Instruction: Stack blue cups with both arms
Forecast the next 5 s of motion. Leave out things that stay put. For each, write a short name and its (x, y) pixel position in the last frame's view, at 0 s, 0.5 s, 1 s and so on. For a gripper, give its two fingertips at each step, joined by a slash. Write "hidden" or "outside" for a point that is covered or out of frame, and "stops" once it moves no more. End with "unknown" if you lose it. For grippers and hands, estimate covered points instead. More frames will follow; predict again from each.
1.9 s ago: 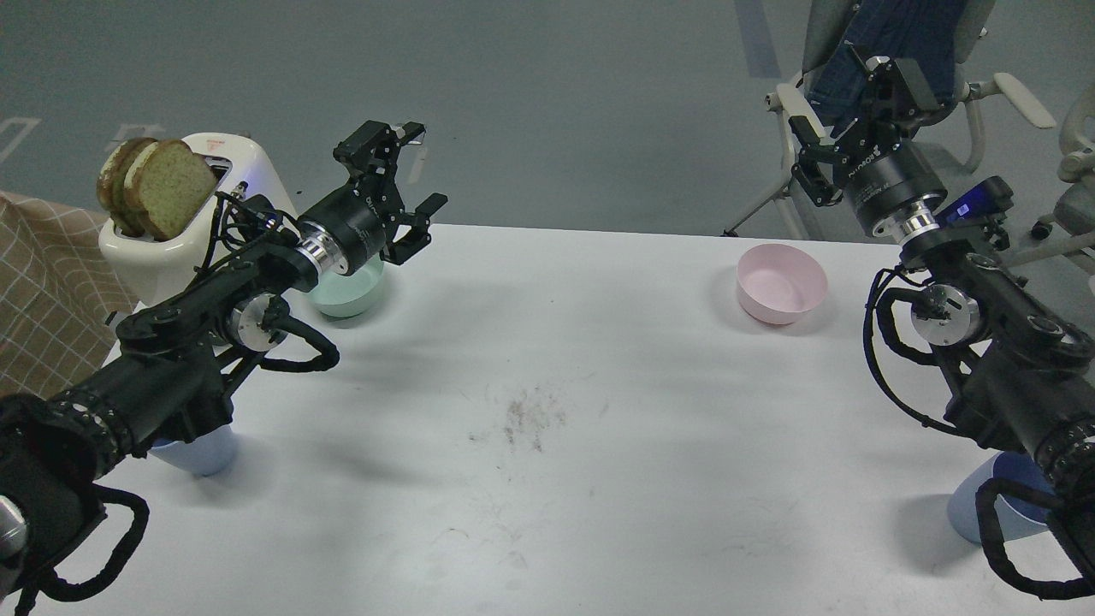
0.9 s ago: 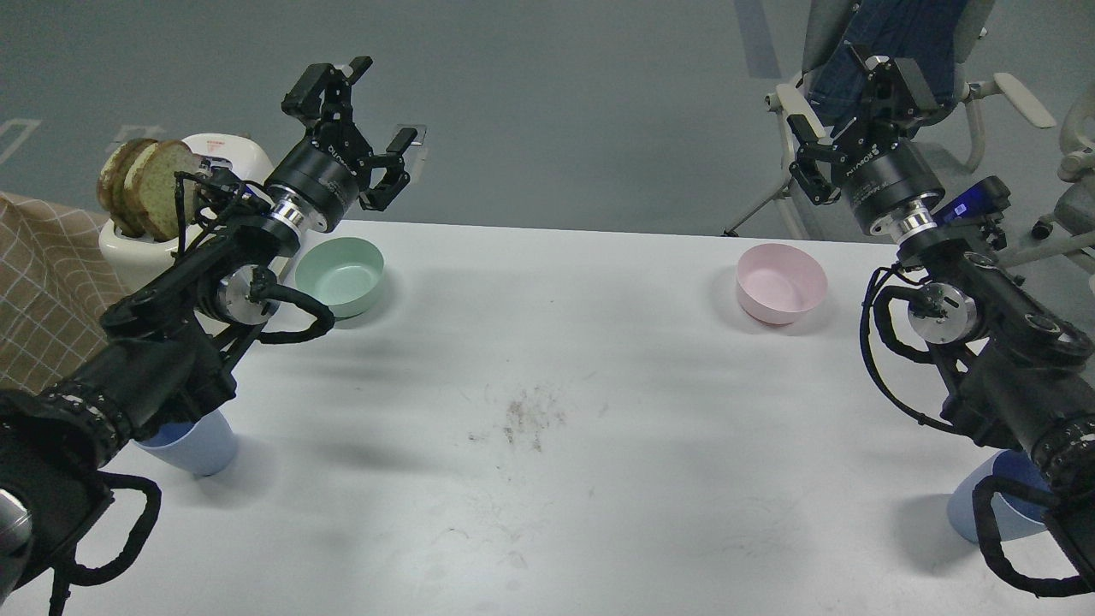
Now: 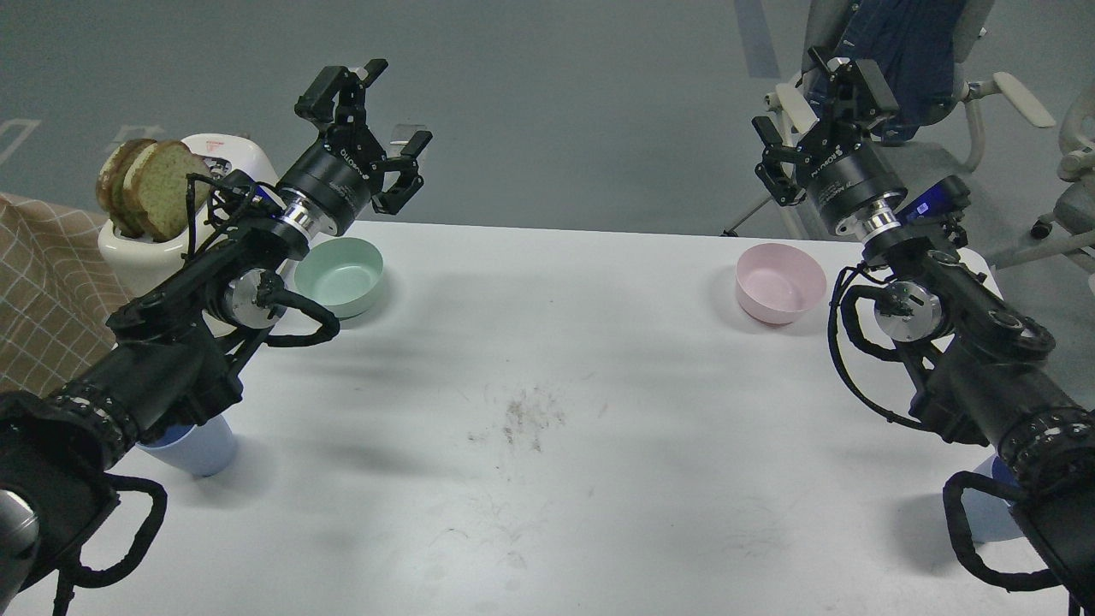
blue cup: (183, 428) (183, 428) (183, 428) (183, 428) (183, 428) (183, 428) (183, 428) (208, 424) (342, 405) (475, 385) (562, 378)
robot's left gripper: (387, 64)/(431, 130) (394, 66)/(437, 132) (397, 62)/(439, 129) (377, 60)/(371, 114) (182, 279)/(122, 254) (167, 387)/(112, 356) (170, 403)/(140, 389) (156, 409)/(156, 409) (220, 311)/(220, 311) (460, 300)/(460, 300) (574, 343)/(574, 343)
robot's right gripper: (817, 50)/(761, 114) (816, 52)/(760, 116) (815, 52)/(760, 116) (825, 47)/(769, 112) (834, 51)/(777, 115) (832, 55)/(777, 119) (832, 60)/(777, 124) (831, 61)/(776, 125) (841, 8)/(783, 78) outside outside

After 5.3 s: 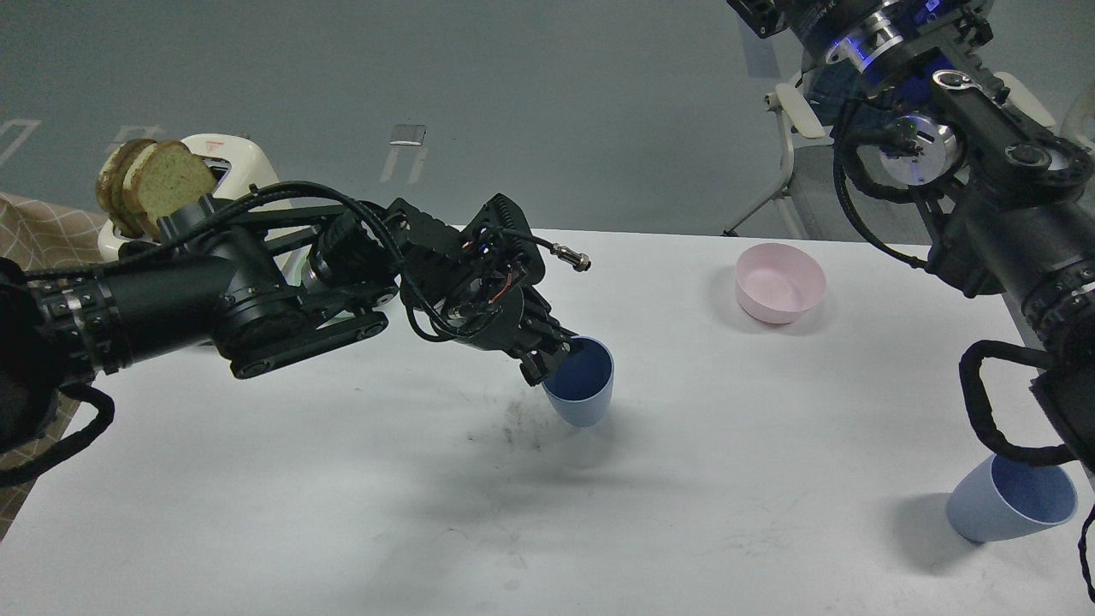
blue cup: (578, 382) (580, 390) (594, 402) stops
blue cup: (1009, 495) (1009, 495) (1009, 495) (1009, 495) (1009, 495) (1009, 495) (1009, 495) (1009, 495) (1003, 484) (972, 397) (874, 258)
robot's left gripper: (578, 352)/(578, 352) (580, 362)/(579, 361) (603, 400)/(578, 341) (650, 169)/(600, 154) outside/(459, 71) (492, 42)/(491, 109) (510, 60)/(508, 125) (511, 65)/(509, 130) (507, 75)/(505, 139) stops
robot's right gripper: outside outside outside outside (1022, 76)/(1011, 141) (1054, 337)/outside (1053, 462)/outside (1025, 481)/(1078, 485) (1033, 497)/(1033, 497) (1027, 407)/(1027, 407) (922, 240)/(922, 240)

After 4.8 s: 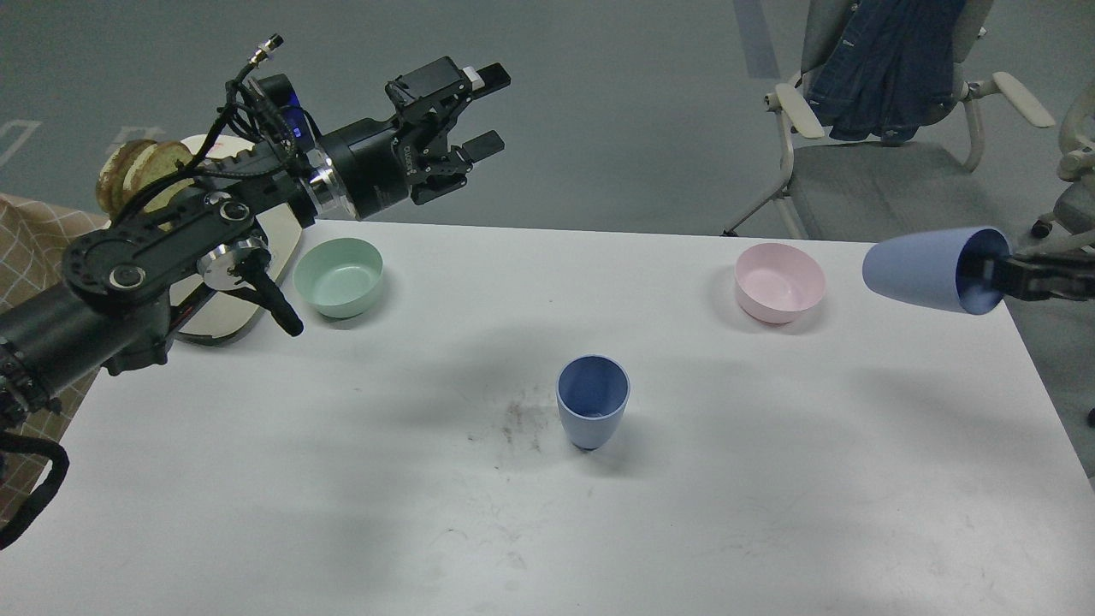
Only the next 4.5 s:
blue cup: (936, 270) (740, 231) (648, 286) (614, 327) (610, 353) (608, 363) (602, 369) (596, 376) stops
robot's left gripper: (508, 75)/(506, 139) (511, 75)/(509, 139) (513, 76)/(510, 140) (511, 74)/(509, 138) (504, 65)/(503, 130) (502, 62)/(501, 128) (506, 63)/(505, 129) (504, 63)/(503, 128) (498, 57)/(497, 123) (441, 37)/(464, 109)
robot's right gripper: (971, 275)/(971, 275) (772, 220)/(772, 220) (646, 269)/(646, 269) (628, 311)/(628, 311) (616, 337)/(616, 337) (623, 345)/(623, 345) (620, 358)/(628, 342) (608, 366)/(641, 310) (642, 111)/(698, 104) outside/(804, 39)

